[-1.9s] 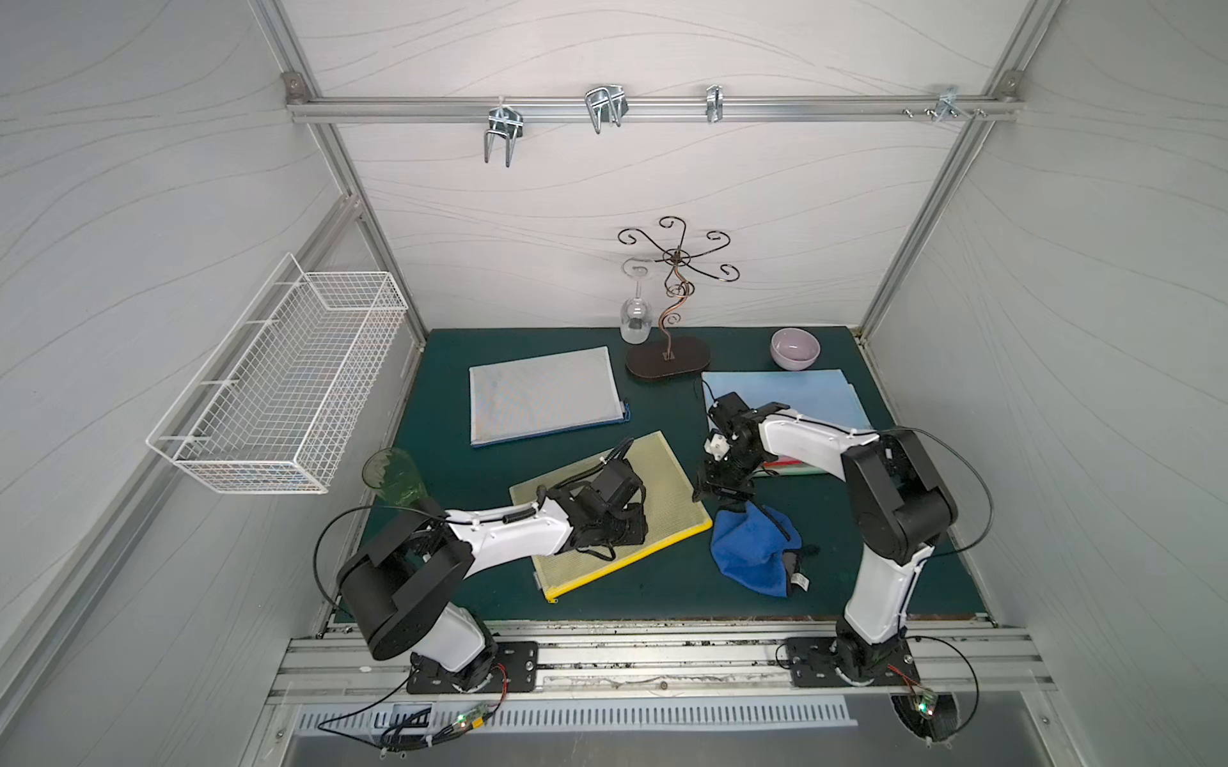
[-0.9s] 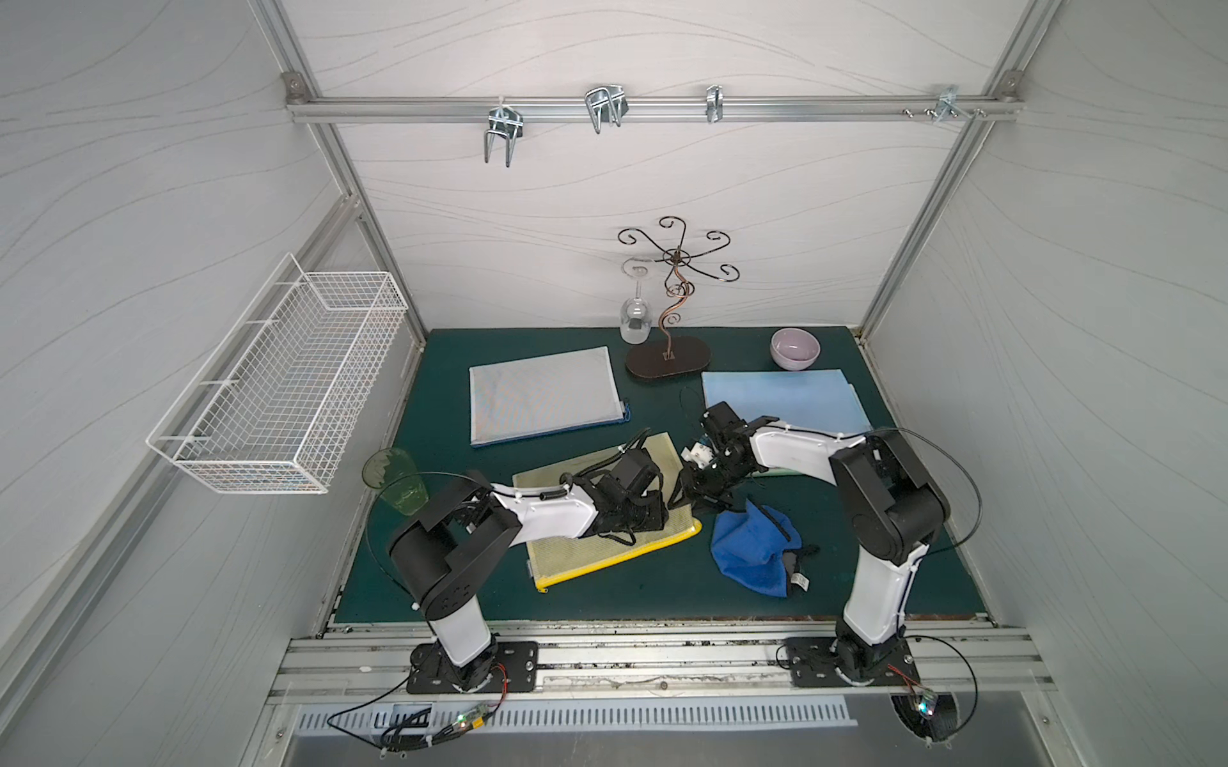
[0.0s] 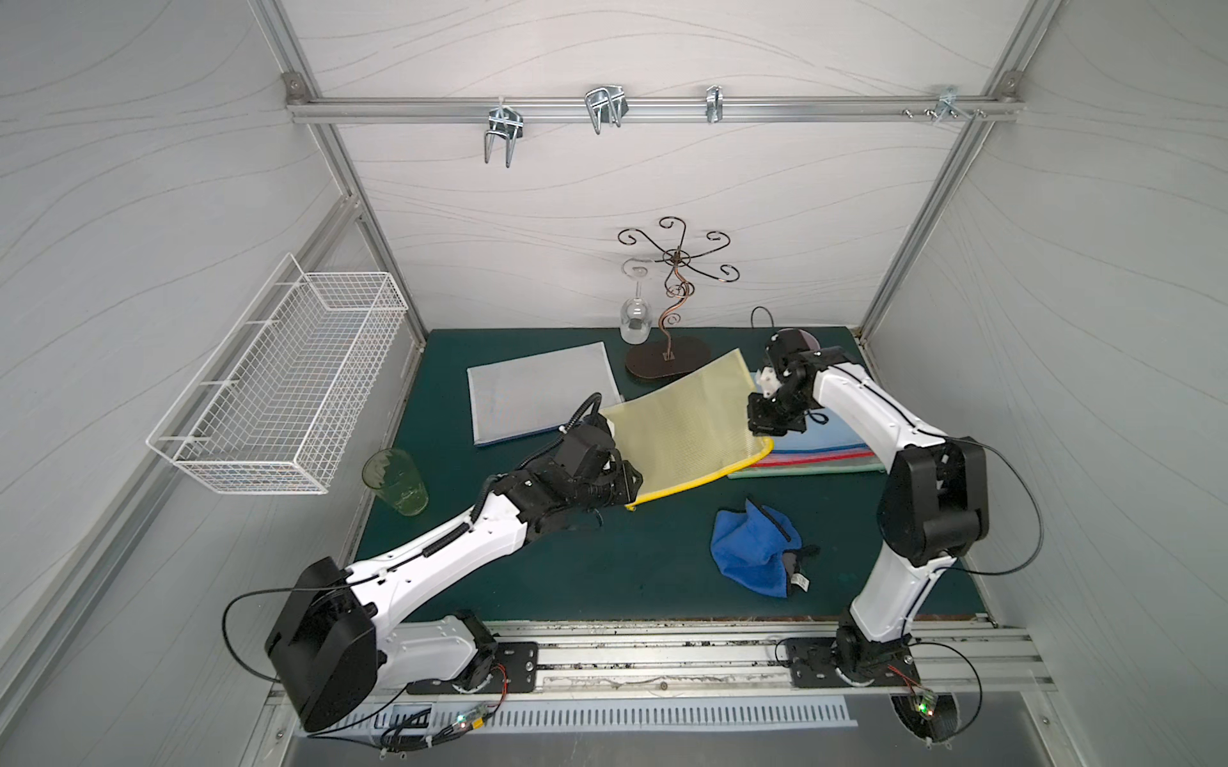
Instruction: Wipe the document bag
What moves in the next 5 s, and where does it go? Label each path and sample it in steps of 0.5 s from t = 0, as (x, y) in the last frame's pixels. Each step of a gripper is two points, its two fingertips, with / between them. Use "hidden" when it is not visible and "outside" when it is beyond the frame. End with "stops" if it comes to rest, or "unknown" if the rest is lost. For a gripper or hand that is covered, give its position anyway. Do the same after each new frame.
yellow document bag: (687, 430) (746, 417) (780, 418) (785, 420) stops
robot's left gripper: (626, 478)/(642, 476) (592, 495)/(608, 492) (576, 494)/(592, 490) (579, 490)/(594, 487) (579, 487)/(594, 484) (573, 484)/(590, 480) (517, 476)/(536, 461) (487, 457)/(504, 437) (475, 454)/(493, 432) (472, 451)/(490, 429) (485, 441)/(492, 433)
robot's right gripper: (754, 433)/(754, 433) (822, 418)/(822, 418) (859, 427)/(859, 427) (860, 434)/(860, 434) (861, 433)/(863, 433) (836, 421)/(882, 426) (731, 404)/(773, 405) (686, 436)/(726, 432) stops

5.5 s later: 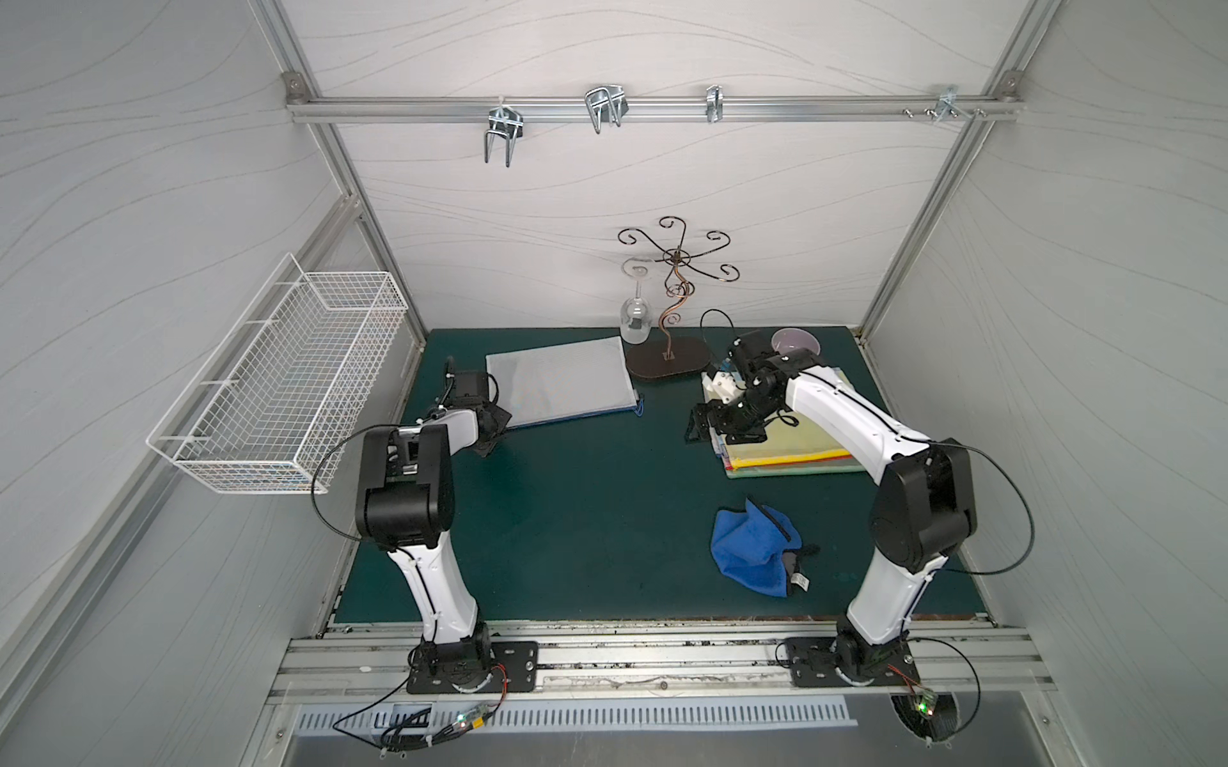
white mesh document bag with blue zipper: (562, 382) (561, 379) (571, 411) (595, 458) (615, 491) stops
blue cloth: (756, 546) (756, 546) (756, 546) (756, 546) (756, 547) (753, 545) (726, 531) (606, 509) (627, 506) (627, 468) (572, 480)
robot's left gripper: (495, 430)/(495, 430) (494, 405)/(494, 405) (512, 439)/(512, 439) (531, 526)/(532, 526) (539, 562)/(540, 562) stops
robot's right gripper: (688, 440)/(726, 440) (685, 443)/(722, 444) (678, 448)/(716, 447) (663, 462)/(700, 457) (710, 506)/(756, 498) (728, 555)/(770, 551) (732, 511)/(734, 511) (581, 513)/(582, 513) (651, 499)/(653, 498) (609, 459)/(611, 458) (575, 474)/(577, 473)

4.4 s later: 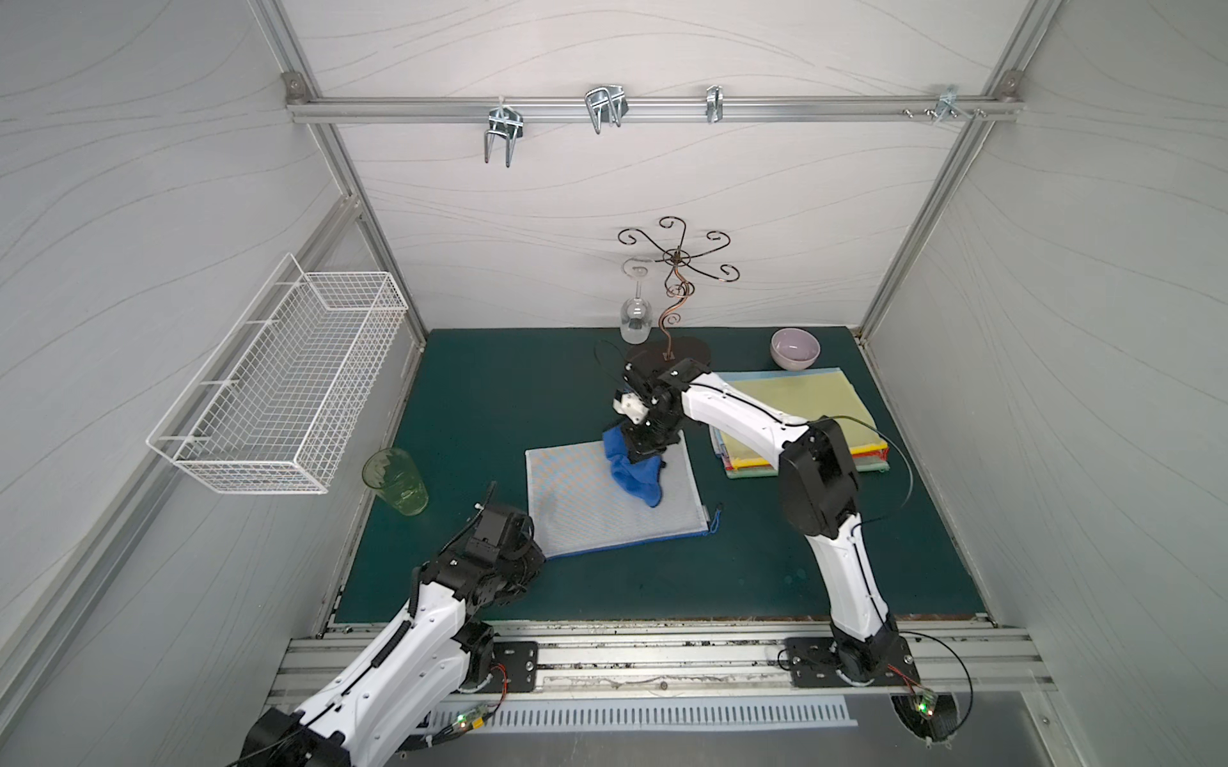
white mesh document bag with blue zipper: (616, 493) (616, 493) (616, 493) (617, 493) (617, 493) (618, 493) (618, 493) (615, 492) (612, 492) (608, 491) (539, 461)
blue cloth: (635, 466) (570, 480) (658, 456) (667, 469) (676, 481) (681, 492) (679, 501) (679, 503) (678, 504) (677, 504) (687, 490)
robot's left gripper: (538, 564)/(538, 564) (536, 563)/(536, 563) (536, 562)/(536, 562) (537, 558)/(537, 558) (527, 526)/(527, 526) (522, 552)/(539, 533) (527, 549)/(546, 527) (539, 535)/(553, 515) (549, 532)/(549, 532) (527, 517)/(527, 517) (465, 441)/(465, 441)
robot's right gripper: (633, 460)/(636, 460) (565, 481)/(567, 481) (652, 453)/(654, 453) (572, 497)/(573, 497) (688, 477)/(690, 476) (679, 495)/(681, 494) (680, 503)/(682, 503) (678, 504)/(680, 504) (677, 504)/(679, 504) (676, 502)/(678, 501) (692, 488)/(694, 487)

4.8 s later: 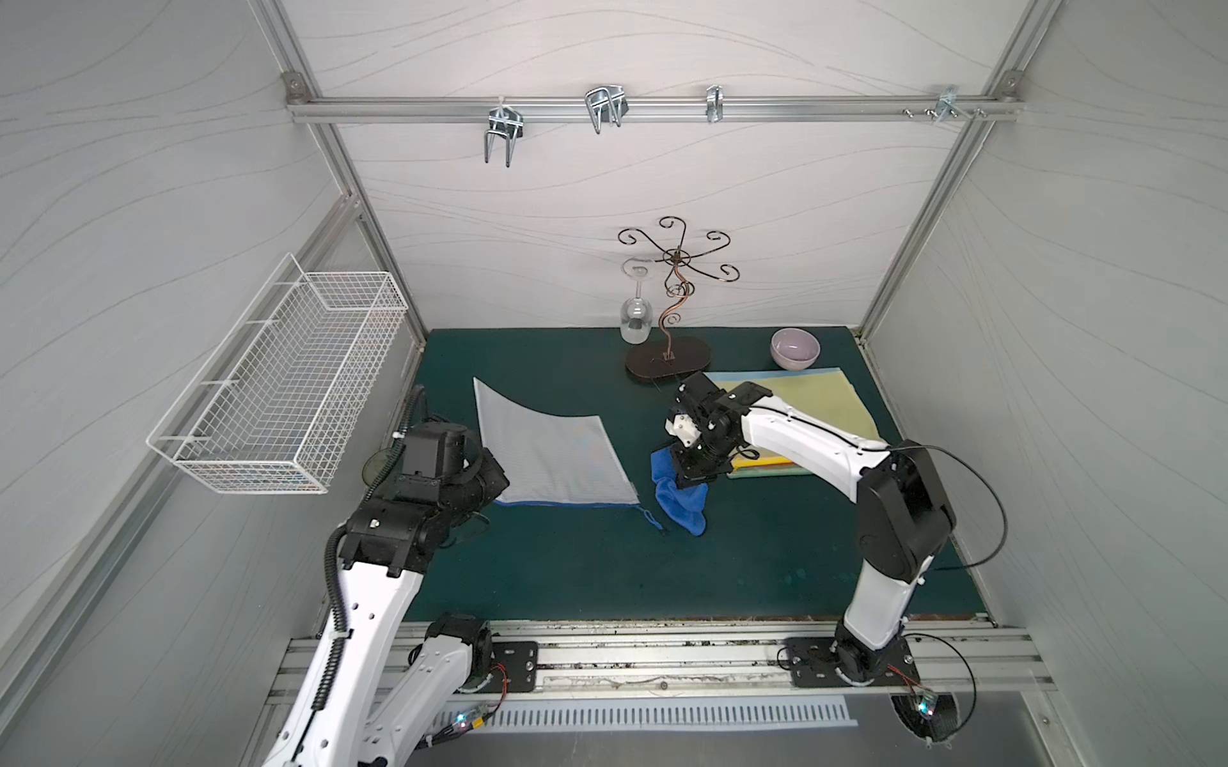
white mesh document bag with blue zipper: (551, 454) (525, 468) (511, 483) (568, 506) (584, 504) stops
blue cloth: (679, 491) (696, 489) (711, 487) (721, 483) (718, 485) (624, 485) (557, 499) (612, 479) (634, 492) (588, 503) (561, 477)
robot's left gripper: (496, 472)/(496, 472) (428, 422)/(428, 422) (578, 466)/(578, 466) (659, 485)/(659, 485) (655, 492)/(673, 486) (549, 518)/(549, 518) (532, 545)/(533, 545) stops
robot's right gripper: (679, 485)/(682, 484) (696, 493)/(698, 492) (711, 480)/(713, 480) (722, 478)/(725, 477) (728, 479)/(730, 479) (620, 482)/(622, 482) (533, 502)/(535, 501) (615, 462)/(616, 462) (587, 517)/(589, 516) (686, 478)/(688, 478) (547, 484)/(549, 483)

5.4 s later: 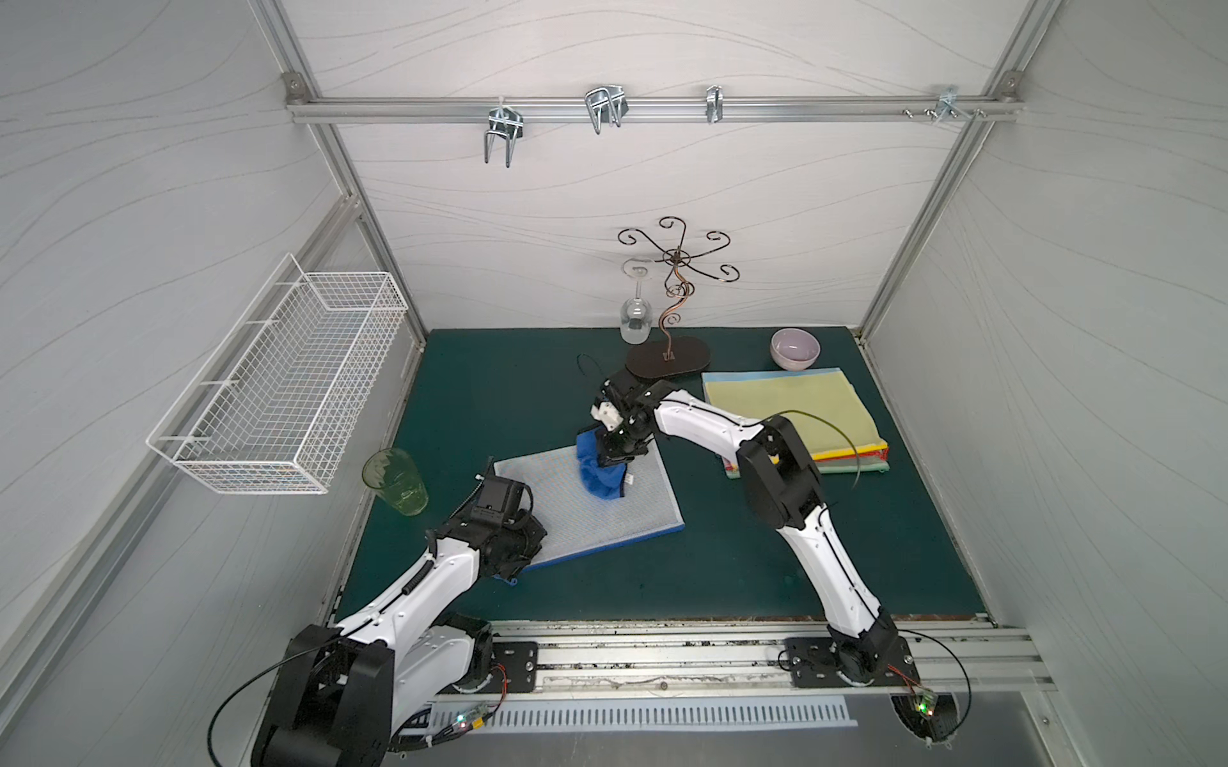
blue cloth: (602, 464) (708, 520) (750, 541) (742, 532) (733, 530) (737, 534) (756, 533) (748, 537) (744, 531) (753, 527) (756, 525)
robot's left gripper: (539, 544)/(539, 543) (541, 541)/(541, 541) (541, 539)/(544, 537) (552, 511)/(563, 503) (655, 517)/(667, 517) (705, 520)/(717, 521) (706, 524)/(718, 524) (697, 517)/(709, 517) (730, 533)/(741, 535) (732, 540)/(744, 541) (717, 538)/(731, 542)
robot's right gripper: (600, 463)/(602, 463) (707, 512)/(709, 512) (725, 529)/(771, 524) (731, 532)/(779, 530) (714, 517)/(759, 523) (719, 521)/(764, 533) (742, 504)/(789, 518) (755, 534)/(776, 541) (747, 529)/(762, 535) (755, 504)/(794, 518) (759, 482)/(799, 497)

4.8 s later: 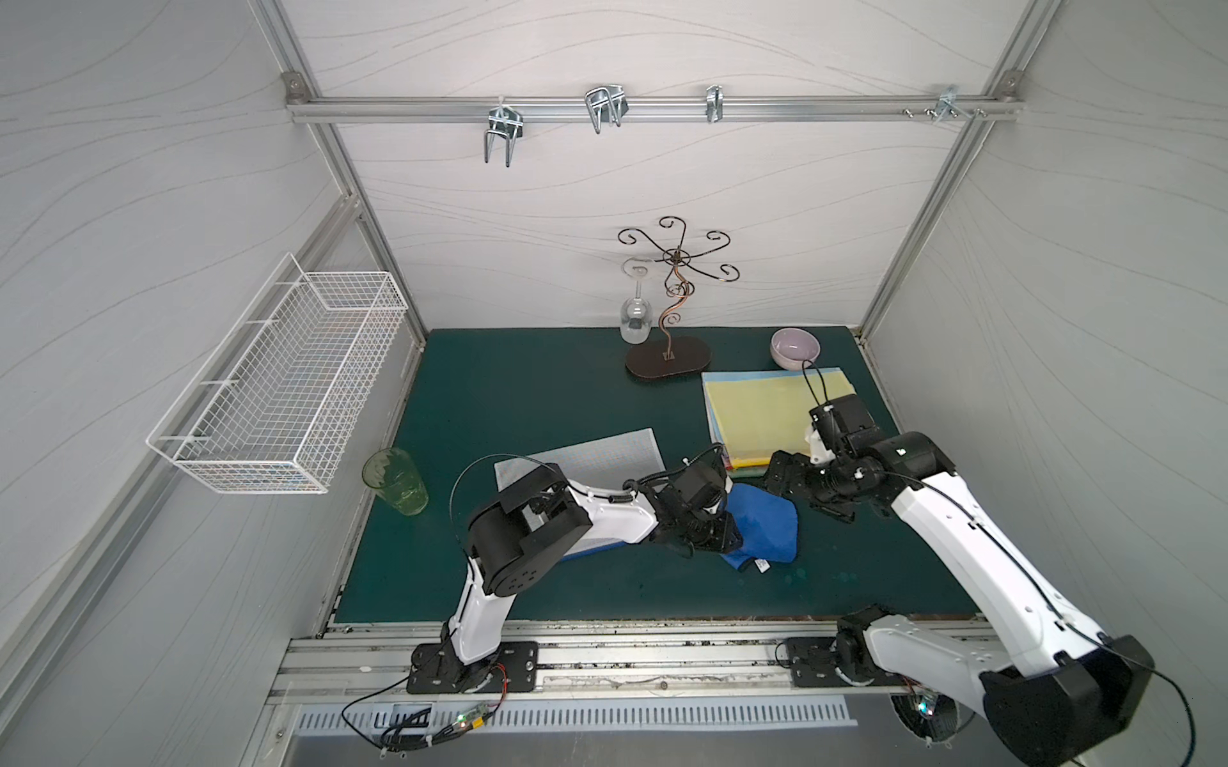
white mesh document bag with blue zipper: (587, 499) (587, 499) (587, 499) (586, 499) (596, 487) (657, 445) (730, 415) (760, 411) (780, 411) (789, 407) (789, 407)
robot's left gripper: (730, 540)/(742, 542) (684, 518)/(699, 519) (631, 526)/(646, 523) (629, 524)/(644, 520) (623, 523)/(638, 519) (593, 493)/(611, 487) (583, 500)/(601, 494) (577, 497)/(595, 491) (577, 489)/(595, 483) stops
robot's right gripper: (763, 484)/(811, 502) (732, 473)/(757, 482) (674, 511)/(693, 516) (654, 513)/(670, 523) (660, 513)/(660, 513) (738, 446)/(738, 446) (798, 437)/(798, 437) (834, 433)/(834, 433) (862, 442)/(863, 442) (850, 436)/(868, 433) (842, 419)/(890, 418)

